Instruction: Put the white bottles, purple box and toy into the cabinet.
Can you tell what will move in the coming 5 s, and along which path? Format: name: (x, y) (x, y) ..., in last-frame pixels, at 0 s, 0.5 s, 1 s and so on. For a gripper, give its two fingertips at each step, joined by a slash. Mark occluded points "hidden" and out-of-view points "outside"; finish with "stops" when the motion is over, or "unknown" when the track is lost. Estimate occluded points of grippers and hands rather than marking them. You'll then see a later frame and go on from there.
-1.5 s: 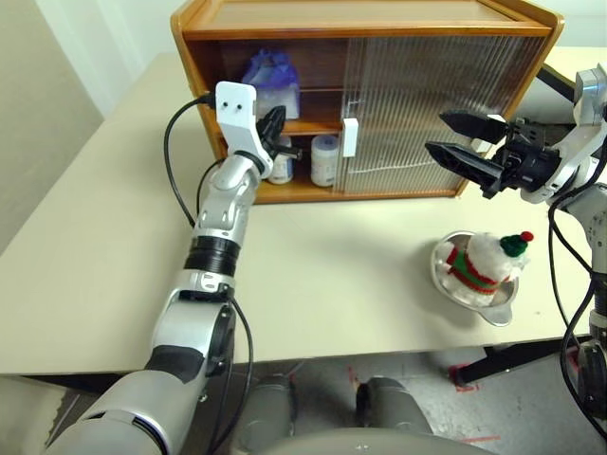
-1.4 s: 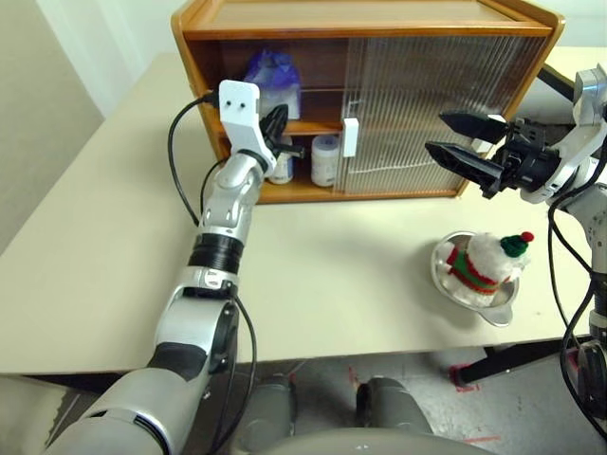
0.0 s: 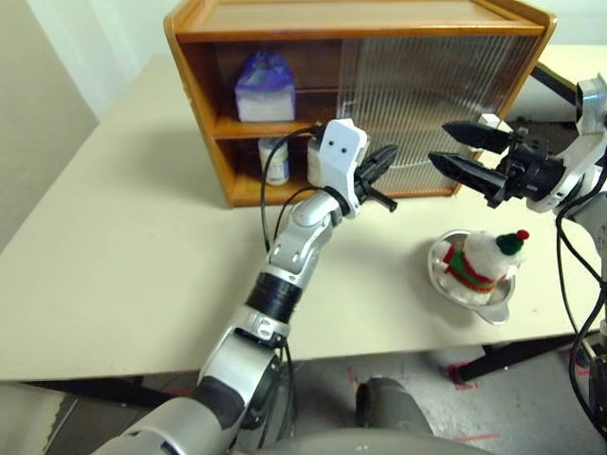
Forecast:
ribbed glass sliding door: (413, 116) (408, 116) (402, 116) (391, 116) (381, 117) (348, 118) (310, 120) (290, 121) (292, 121) (289, 121) (284, 121)
left gripper: (393, 145)/(398, 148) (369, 136)/(375, 138) (352, 130)/(358, 131) (338, 131)/(343, 132) (323, 132)/(328, 133) (290, 133)/(296, 134) (255, 133)/(261, 135) (237, 132)/(244, 134) (283, 134)/(300, 138) (292, 135)/(314, 151) (277, 133)/(299, 165)
right gripper: (428, 155)/(442, 125) (433, 152)/(448, 122) (433, 150)/(448, 121) (431, 151)/(445, 121) (428, 152)/(442, 122) (428, 150)/(441, 122) (424, 149)/(436, 121) (418, 150)/(429, 122) (419, 147)/(429, 119) (437, 146)/(451, 122) (460, 144)/(479, 125)

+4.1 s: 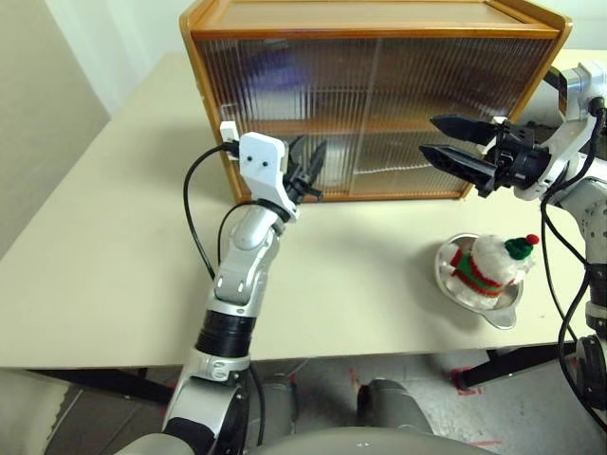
purple tissue pack: (276, 88) (270, 88) (265, 88) (263, 88) (265, 88) (266, 88) (264, 88) (261, 88) (262, 88) (257, 89) (244, 91)
ribbed glass sliding door: (293, 121) (288, 121) (283, 121) (281, 121) (283, 121) (284, 121) (282, 121) (279, 121) (280, 121) (276, 122) (265, 123)
ribbed glass sliding door with white streak: (438, 118) (433, 117) (428, 116) (426, 116) (427, 116) (393, 117) (343, 119) (307, 119) (298, 120) (295, 121) (282, 122)
white plush toy with green hat: (485, 271) (480, 268) (475, 265) (474, 265) (476, 265) (477, 266) (476, 266) (473, 264) (474, 265) (470, 263) (461, 257)
steel bowl with handles: (479, 275) (475, 272) (471, 270) (470, 269) (471, 270) (472, 271) (472, 271) (469, 268) (470, 268) (467, 267) (458, 263)
left gripper: (304, 136)/(326, 140) (289, 134)/(311, 154) (274, 133)/(296, 168) (265, 122)/(293, 160) (264, 118)/(295, 154) (265, 118)/(296, 152) (264, 118)/(296, 150) (262, 115)/(295, 147) (268, 115)/(301, 148) (280, 115)/(312, 147) (290, 111)/(320, 143)
right gripper: (419, 147)/(430, 119) (442, 145)/(457, 122) (464, 143)/(484, 125) (489, 137)/(497, 131) (492, 135)/(494, 132) (457, 137)/(460, 134) (408, 138)/(411, 134) (375, 136)/(378, 133) (406, 114)/(413, 105) (473, 131)/(495, 118) (511, 184)/(545, 174)

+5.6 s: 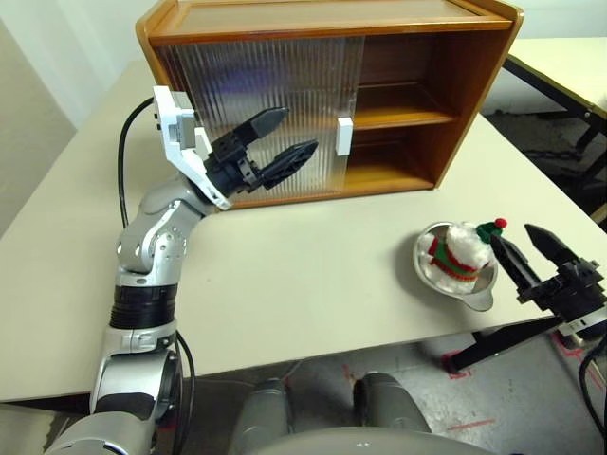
white plush toy with green hat: (460, 255) (460, 255) (461, 254) (464, 247) (473, 228) (474, 158) (452, 109) (433, 84) (413, 82) (406, 82) (402, 80)
left gripper: (288, 110)/(318, 142) (288, 109)/(318, 141) (288, 107)/(317, 140) (288, 106)/(317, 139) (289, 106)/(319, 139) (289, 105)/(320, 138) (284, 108)/(316, 140) (278, 111)/(311, 142) (271, 113)/(305, 143) stops
right gripper: (491, 235)/(525, 225) (473, 252)/(506, 246) (467, 252)/(498, 247) (473, 244)/(494, 241) (487, 225)/(497, 221) (495, 155)/(500, 150) (470, 102)/(476, 98) (449, 73)/(455, 70) (425, 68)/(431, 65) (415, 71)/(422, 67) (401, 79)/(432, 64)

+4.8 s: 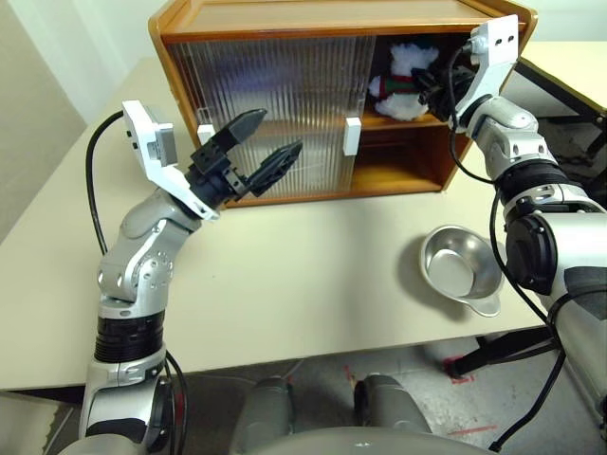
white plush toy with green hat: (403, 82) (402, 81) (402, 85) (395, 84) stops
left gripper: (267, 111)/(303, 142) (273, 112)/(308, 143) (282, 115)/(315, 146) (286, 115)/(318, 146) (286, 115)/(319, 146) (288, 116)/(320, 147) (290, 117)/(321, 148) (290, 117)/(321, 148) (286, 116)/(318, 147) stops
right gripper: (412, 73)/(420, 68) (404, 82)/(446, 62) (430, 102)/(470, 82) (466, 186)/(494, 175) (487, 218)/(496, 219) (503, 240)/(498, 250) (518, 262)/(499, 282) (504, 282)/(489, 303) (490, 288)/(477, 309) (478, 288)/(466, 308) (477, 287)/(465, 306)

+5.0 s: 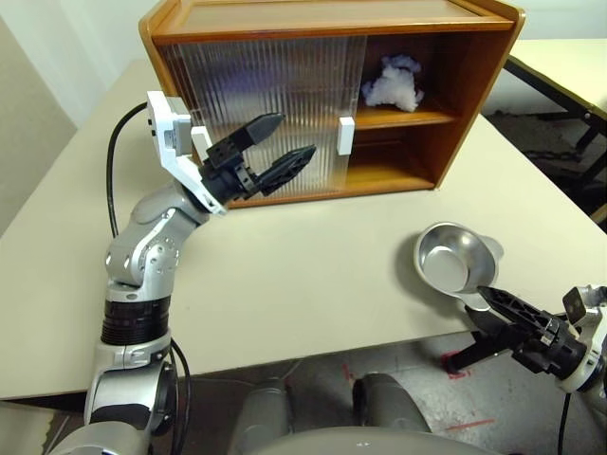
purple tissue pack: (244, 92) (244, 92) (244, 92) (244, 92) (244, 92) (244, 92) (253, 90) (271, 87) (282, 86) (286, 86) (288, 86)
ribbed glass sliding door: (265, 123) (265, 123) (265, 123) (265, 123) (265, 123) (264, 123) (272, 121) (288, 119) (299, 118) (302, 118) (304, 118)
ribbed glass sliding door with white streak: (282, 122) (282, 122) (282, 122) (282, 122) (282, 122) (282, 122) (290, 121) (305, 119) (316, 118) (319, 118) (321, 118)
white plush toy with green hat: (393, 84) (393, 84) (393, 84) (393, 84) (393, 84) (394, 84) (403, 85) (421, 87) (432, 88) (437, 89) (440, 89)
steel bowl with handles: (456, 261) (454, 259) (451, 257) (447, 250) (433, 214) (413, 174) (404, 154) (405, 148) (409, 150) (413, 154) (413, 155)
left gripper: (285, 116)/(316, 147) (285, 114)/(316, 146) (285, 113)/(316, 145) (285, 112)/(316, 144) (282, 111)/(313, 143) (276, 107)/(308, 140) (268, 105)/(302, 138) (256, 106)/(293, 138) (248, 106)/(287, 139) (245, 105)/(284, 139) (251, 102)/(289, 136)
right gripper: (477, 287)/(465, 306) (474, 288)/(466, 303) (470, 289)/(467, 299) (465, 283)/(466, 290) (447, 245)/(448, 251) (422, 199)/(422, 205) (407, 171)/(406, 176) (402, 160)/(401, 165) (404, 161)/(402, 167) (414, 163)/(405, 175) (428, 160)/(410, 183)

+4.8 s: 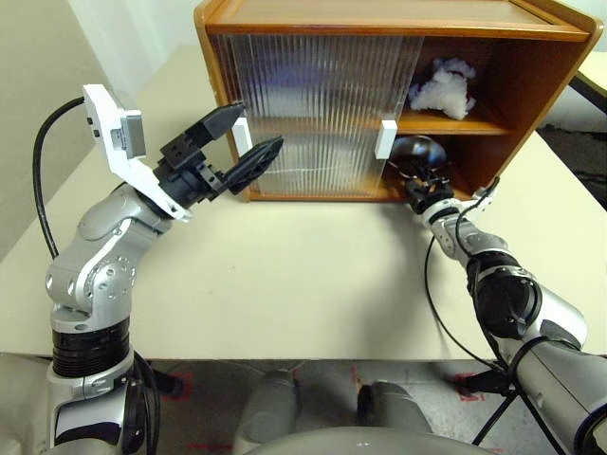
purple tissue pack: (290, 86) (285, 86) (262, 88) (257, 88) (261, 88) (261, 88) (261, 88) (260, 88) (256, 89) (251, 90) (262, 91)
ribbed glass sliding door: (306, 118) (301, 118) (280, 120) (275, 120) (279, 120) (279, 120) (279, 120) (278, 120) (275, 121) (271, 122) (279, 123)
ribbed glass sliding door with white streak: (323, 118) (318, 118) (299, 119) (294, 119) (298, 120) (304, 119) (358, 117) (402, 115) (420, 115) (415, 115) (420, 118)
white plush toy with green hat: (443, 90) (435, 88) (414, 85) (407, 86) (412, 87) (412, 87) (412, 87) (411, 87) (407, 86) (402, 87) (408, 90)
steel bowl with handles: (415, 155) (410, 155) (392, 151) (387, 152) (391, 152) (391, 152) (391, 152) (390, 152) (387, 152) (382, 152) (387, 154)
left gripper: (245, 104)/(284, 137) (261, 100)/(298, 133) (272, 97)/(307, 133) (274, 100)/(309, 135) (268, 104)/(303, 136) (267, 103)/(303, 136) (270, 103)/(305, 135) (273, 104)/(308, 136) (273, 108)/(307, 139) (255, 138)/(289, 163) (191, 219)/(233, 223)
right gripper: (424, 159)/(406, 181) (434, 161)/(415, 185) (417, 180)/(409, 196) (348, 199)/(343, 204) (331, 146)/(336, 145) (349, 138)/(355, 137) (400, 138)/(406, 137) (441, 139)/(447, 138) (448, 145)/(458, 143) (414, 174)/(441, 167) (416, 210)/(452, 199)

